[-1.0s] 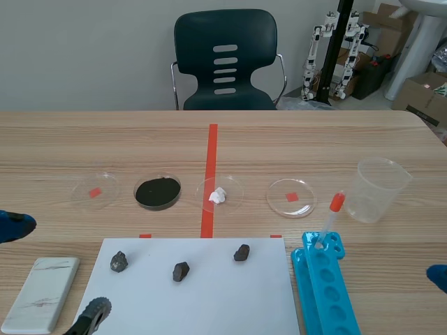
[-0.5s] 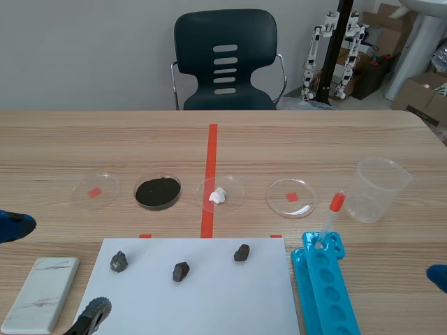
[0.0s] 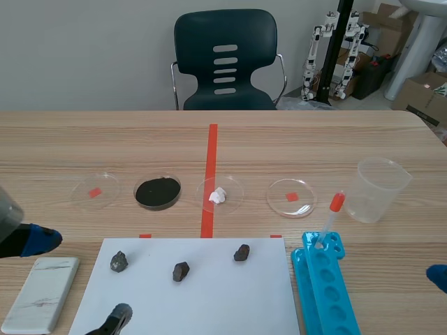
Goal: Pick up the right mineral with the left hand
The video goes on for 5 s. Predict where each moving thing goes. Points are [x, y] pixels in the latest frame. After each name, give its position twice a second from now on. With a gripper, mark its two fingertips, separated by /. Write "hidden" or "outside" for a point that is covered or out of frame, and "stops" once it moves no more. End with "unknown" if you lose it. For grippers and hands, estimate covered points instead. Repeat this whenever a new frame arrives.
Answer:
robot's left gripper: [53, 244]/[117, 303] [145, 207]/[215, 239] [196, 227]/[257, 242] [227, 228]/[286, 245] [221, 231]/[270, 247] [232, 240]/[267, 255] [237, 245]/[259, 255] [237, 247]/[255, 255] [242, 248]/[250, 252] [252, 214]/[261, 217] [181, 155]/[190, 159]

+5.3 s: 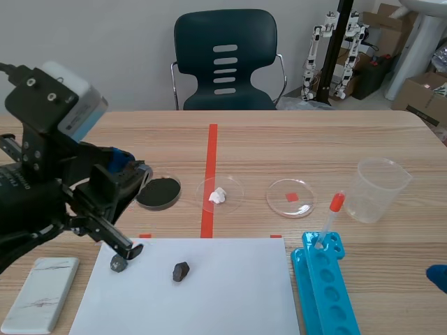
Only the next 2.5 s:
dark brown mineral: [135, 168] [47, 185] [46, 239] [50, 246] stops
robot's left gripper: [132, 161]/[141, 167] [42, 176]/[55, 183] [42, 229]/[54, 237] [49, 237]/[60, 246] stops

